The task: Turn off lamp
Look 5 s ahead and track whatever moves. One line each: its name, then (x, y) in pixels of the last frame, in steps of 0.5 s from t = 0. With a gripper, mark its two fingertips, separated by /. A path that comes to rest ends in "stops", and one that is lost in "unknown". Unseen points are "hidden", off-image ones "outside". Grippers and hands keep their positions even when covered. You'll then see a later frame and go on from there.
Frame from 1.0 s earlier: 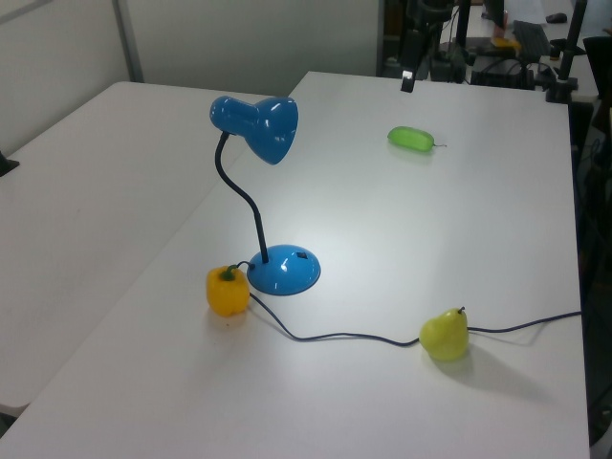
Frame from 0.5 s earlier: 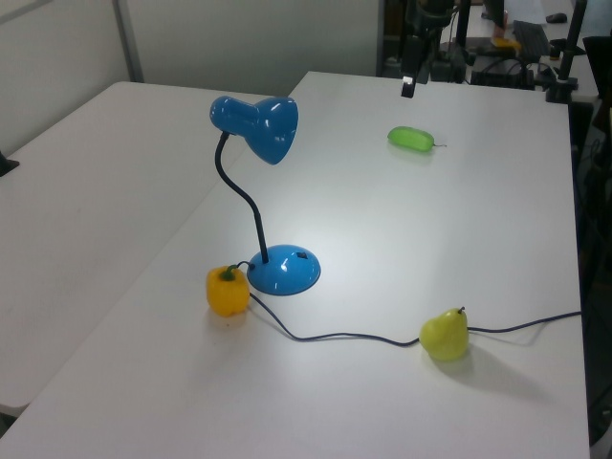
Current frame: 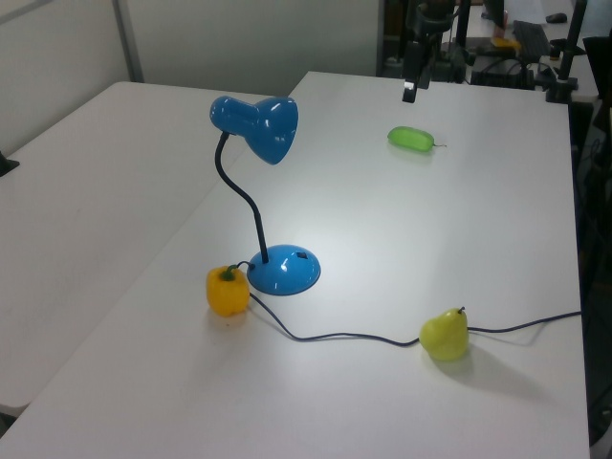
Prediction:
gripper: (422, 89)/(408, 102) (407, 100)/(404, 103) (405, 111)/(405, 111) (384, 151)/(384, 151) (360, 172)/(360, 173) (335, 204)/(335, 204) (316, 221)/(316, 221) (307, 234)/(307, 234) (304, 242)/(304, 242) (303, 254)/(303, 254) (298, 251)/(298, 251)

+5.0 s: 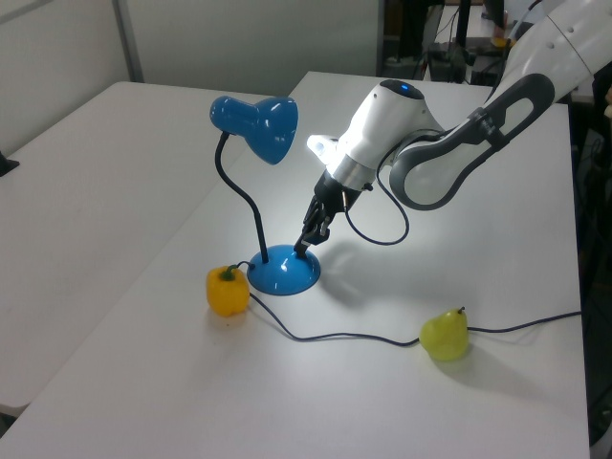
gripper: (298, 251)/(298, 251) (300, 254)/(300, 255) (300, 255)/(300, 255) (302, 254)/(302, 255) (314, 257)/(314, 257) (341, 251)/(341, 253) (403, 192)/(405, 206) (449, 115)/(448, 131) (452, 79)/(442, 92) (434, 68)/(422, 81) unknown

